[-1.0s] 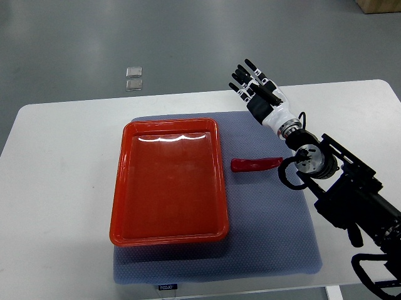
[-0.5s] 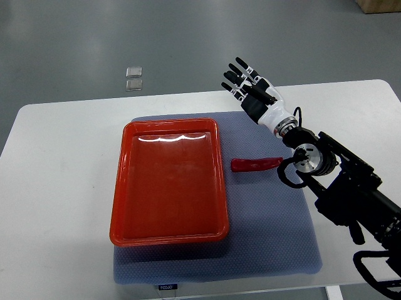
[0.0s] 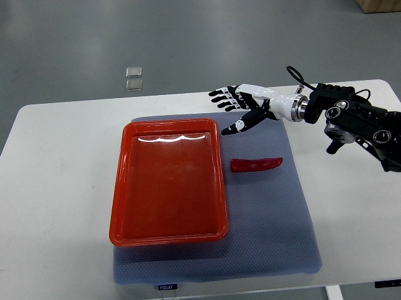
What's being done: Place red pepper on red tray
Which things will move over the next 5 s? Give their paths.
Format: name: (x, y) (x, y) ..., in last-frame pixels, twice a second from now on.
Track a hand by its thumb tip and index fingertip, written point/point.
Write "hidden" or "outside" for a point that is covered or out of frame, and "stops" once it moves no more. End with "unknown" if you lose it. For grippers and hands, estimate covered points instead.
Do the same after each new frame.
red pepper: (256, 164) (256, 164) (256, 164) (255, 165) (255, 165) (258, 157) (257, 126) (206, 122) (182, 146) (173, 164) (180, 170)
black and white robot hand: (223, 133)/(210, 94) (254, 156)/(227, 123) (255, 173)/(231, 140) (255, 173)/(236, 148) (256, 173)/(241, 155) (260, 164)/(247, 150) (262, 133)/(247, 120) (211, 130)/(195, 117) (186, 154)/(172, 142) (177, 170)/(162, 157) (160, 144)/(147, 110)

